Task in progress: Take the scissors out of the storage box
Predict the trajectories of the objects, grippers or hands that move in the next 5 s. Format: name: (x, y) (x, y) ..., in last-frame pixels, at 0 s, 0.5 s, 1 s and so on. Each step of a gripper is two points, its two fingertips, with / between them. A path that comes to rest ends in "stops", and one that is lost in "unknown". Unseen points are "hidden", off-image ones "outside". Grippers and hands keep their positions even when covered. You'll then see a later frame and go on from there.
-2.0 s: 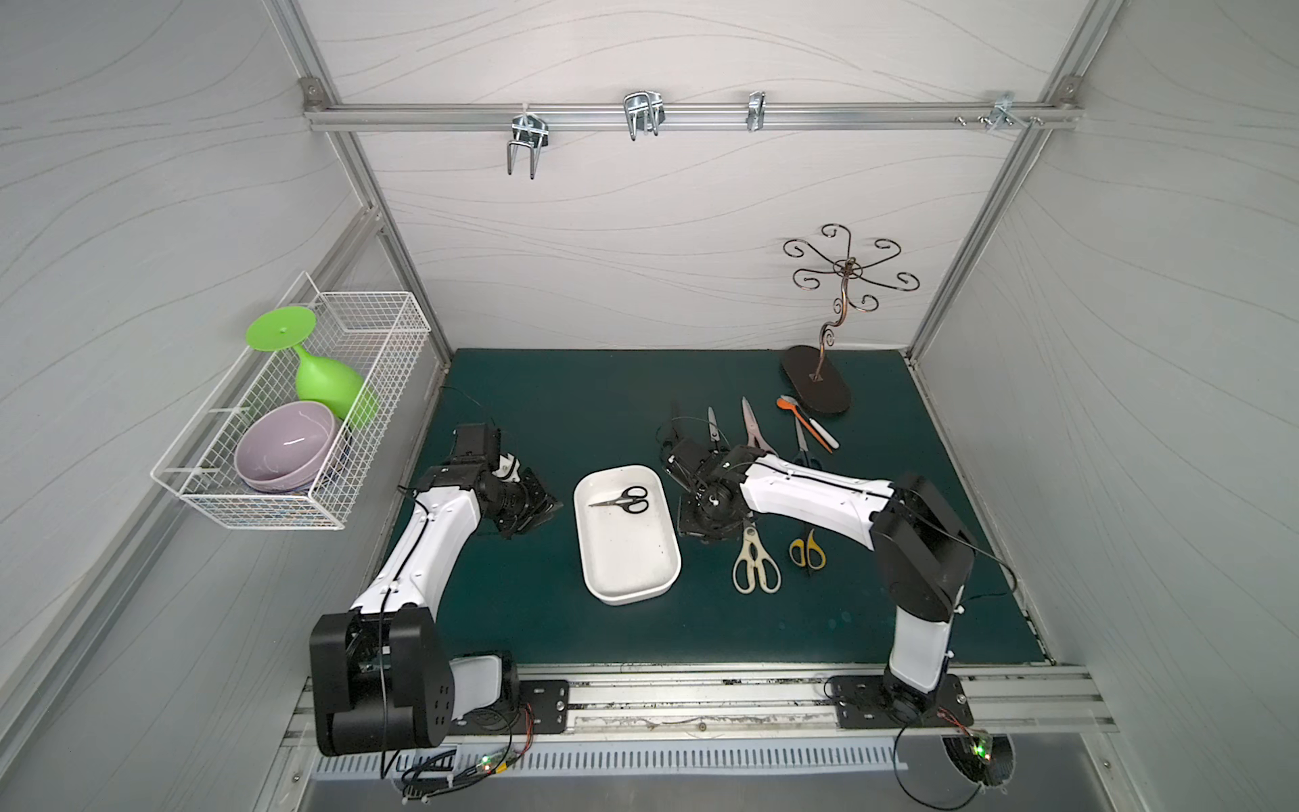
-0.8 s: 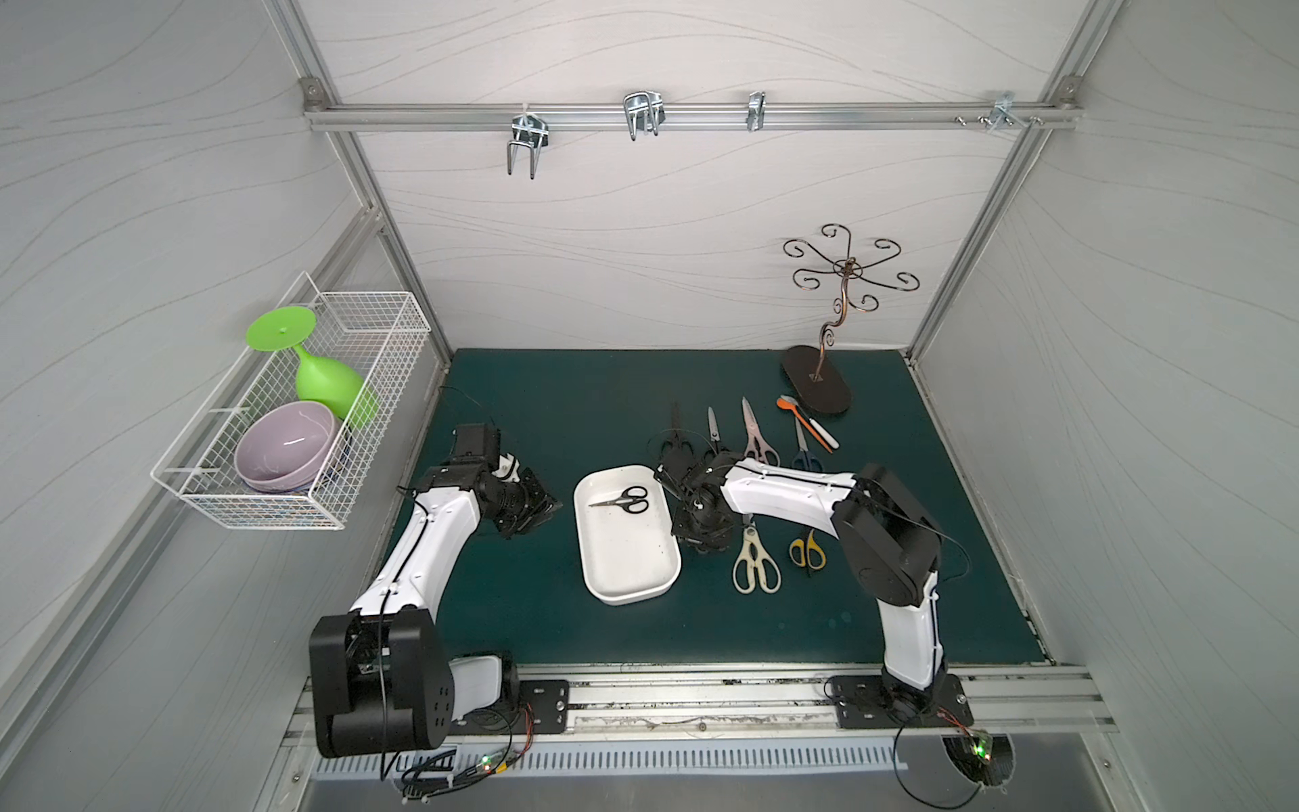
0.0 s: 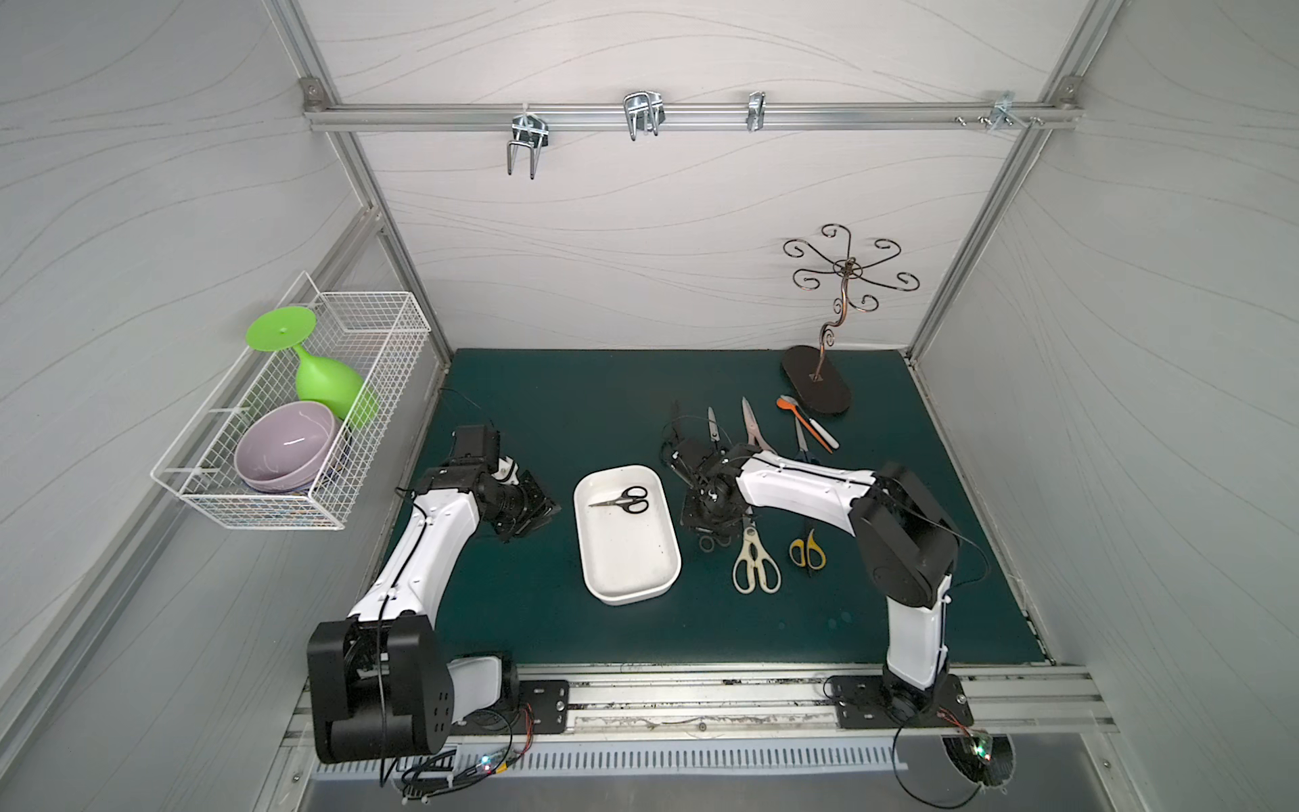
white storage box: (627, 534) (627, 534) (627, 534) (627, 534) (627, 534) (617, 537) (597, 536) stops
small black-handled scissors: (623, 499) (623, 499) (623, 499) (623, 499) (623, 499) (618, 503) (601, 502) stops
left gripper: (558, 507)/(546, 520) (558, 507)/(546, 520) (558, 507)/(546, 520) (558, 507)/(546, 520) (554, 507)/(542, 520) (549, 504)/(537, 516) (545, 505)/(533, 519) (555, 509)/(542, 525) (580, 514)/(563, 535) (599, 506)/(586, 522) (607, 502)/(601, 516)
right gripper: (700, 530)/(721, 532) (706, 526)/(726, 528) (702, 532)/(721, 534) (690, 501)/(710, 503) (664, 505)/(682, 510) (647, 526)/(665, 528) (630, 525)/(649, 527) (643, 504)/(662, 506) (686, 494)/(703, 497) (719, 495)/(736, 501) (731, 494)/(748, 500)

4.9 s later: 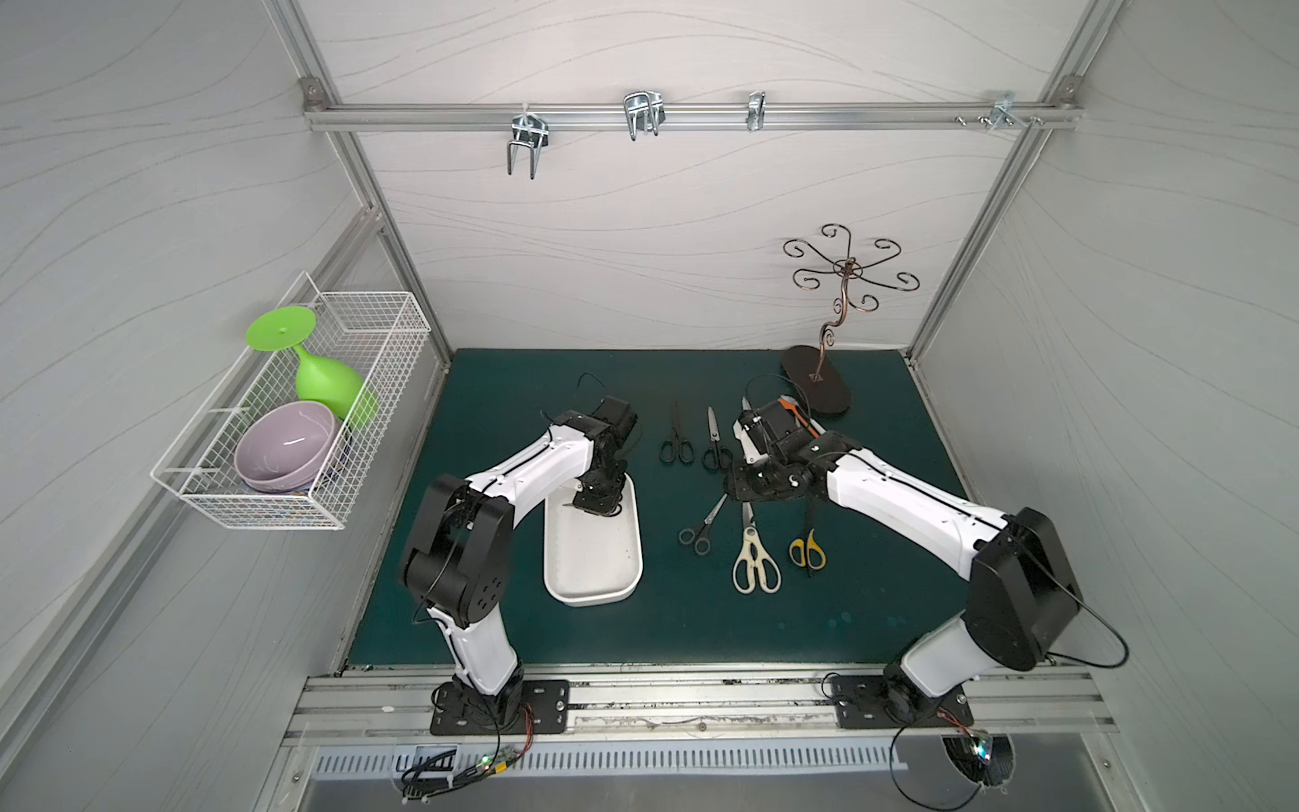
small black-handled scissors: (597, 501) (597, 501) (597, 501) (597, 501) (597, 501) (597, 499) (601, 489) (611, 471) hidden hidden hidden
left gripper: (607, 501)/(601, 516) (607, 503)/(601, 517) (605, 506)/(599, 521) (605, 510)/(600, 522) (605, 512)/(601, 522) (604, 509)/(598, 519) (608, 496)/(601, 505) (635, 480)/(626, 484) (666, 502)/(656, 502) (663, 515)/(653, 514) (661, 527)/(651, 525)
right gripper: (731, 493)/(747, 499) (734, 494)/(750, 501) (737, 495)/(753, 501) (737, 495)/(753, 501) (737, 495)/(753, 501) (736, 494)/(752, 500) (735, 489)/(752, 496) (748, 480)/(763, 489) (768, 477)/(782, 489) stops

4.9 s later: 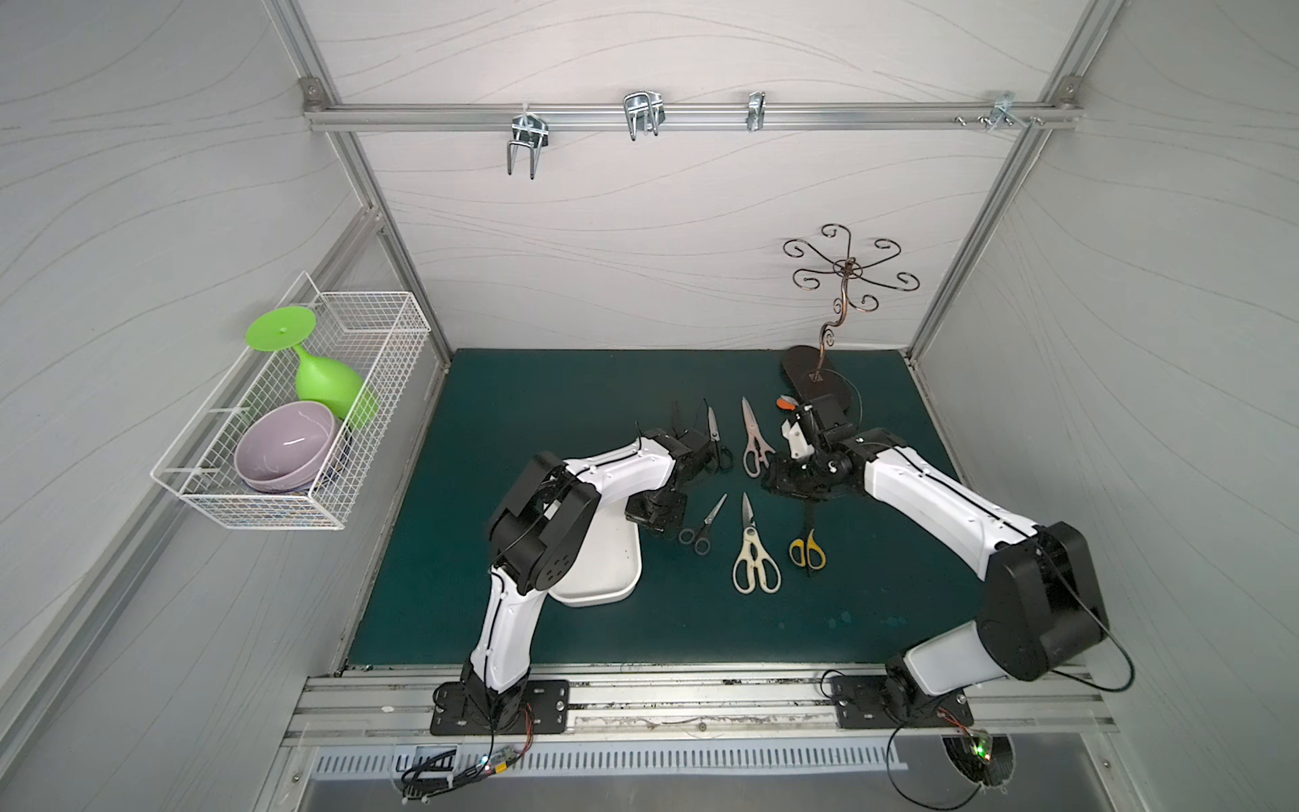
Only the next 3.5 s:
left gripper: (660, 526)/(649, 524) (670, 534)/(660, 532) (673, 535)/(657, 533) (650, 510)/(636, 516) (615, 471)/(607, 488) (582, 436)/(580, 464) (568, 456)/(567, 480) (558, 471)/(558, 491)
right gripper: (763, 481)/(777, 493) (763, 481)/(777, 493) (763, 481)/(777, 493) (784, 475)/(795, 490) (815, 465)/(820, 485) (844, 457)/(844, 482) (831, 466)/(833, 488) (822, 473)/(826, 493)

